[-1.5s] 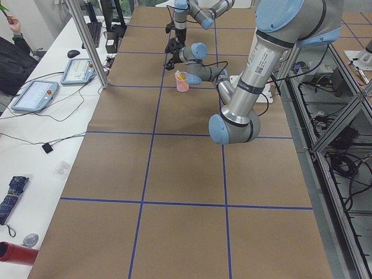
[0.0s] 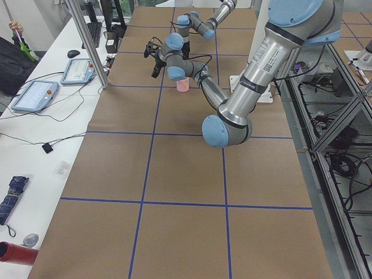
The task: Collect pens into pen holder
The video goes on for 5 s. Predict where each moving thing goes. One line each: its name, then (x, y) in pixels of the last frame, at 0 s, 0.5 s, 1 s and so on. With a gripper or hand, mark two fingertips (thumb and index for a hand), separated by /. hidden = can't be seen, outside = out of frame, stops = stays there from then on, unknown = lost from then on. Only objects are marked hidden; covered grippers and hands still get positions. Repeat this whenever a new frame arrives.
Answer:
purple pen: hidden hidden hidden hidden hidden hidden (187, 56) (179, 50) (174, 50) (173, 53) (174, 60)
robot's left gripper: (153, 76)/(158, 64) (153, 76)/(157, 64) (152, 76)/(157, 65) (152, 76)/(157, 65) (152, 76)/(157, 65) (152, 76)/(157, 65) (150, 80)/(154, 68) (146, 90)/(152, 78) (144, 100)/(150, 88) (143, 106)/(149, 94) (142, 110)/(148, 98)
robot's right gripper: (185, 66)/(188, 60) (185, 66)/(188, 61) (186, 66)/(189, 61) (187, 66)/(190, 62) (188, 66)/(189, 63) (188, 65)/(189, 63) (183, 59)/(184, 58) (173, 49)/(174, 49) (168, 46)/(168, 46) (169, 53)/(169, 53) (171, 59)/(170, 58)

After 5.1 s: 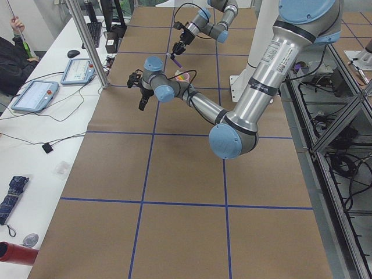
purple pen: (174, 60) (176, 65) (178, 69) (180, 73) (181, 76) (182, 80) stops
human hand on the right: (28, 60)/(31, 59) (29, 60)/(32, 59) (30, 61)/(33, 60) (31, 62)/(34, 60) outside outside (24, 54)/(24, 49) (26, 55)/(27, 51) (29, 58)/(31, 55) outside outside
robot's left gripper: (142, 111)/(147, 99) (139, 113)/(146, 102) (139, 114)/(146, 103) (139, 116)/(146, 105) (139, 117)/(145, 106) (135, 118)/(141, 106) (128, 128)/(136, 117) (119, 148)/(129, 135) (124, 168)/(133, 153) (132, 188)/(141, 172) (144, 201)/(152, 182)
robot's right gripper: (171, 59)/(171, 59) (175, 65)/(174, 64) (176, 68)/(175, 68) (176, 70)/(176, 69) (176, 71)/(173, 67) (179, 65)/(175, 61) (175, 49)/(173, 44) (172, 31)/(173, 25) (173, 21)/(175, 15) (170, 13)/(173, 8) (177, 9)/(178, 4)

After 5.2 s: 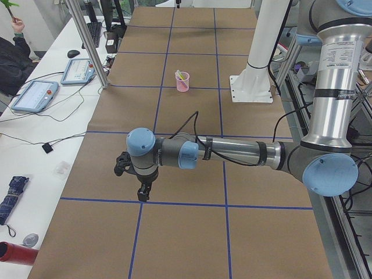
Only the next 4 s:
robot's right gripper: (179, 9)/(181, 4) (184, 7)/(185, 3) stops

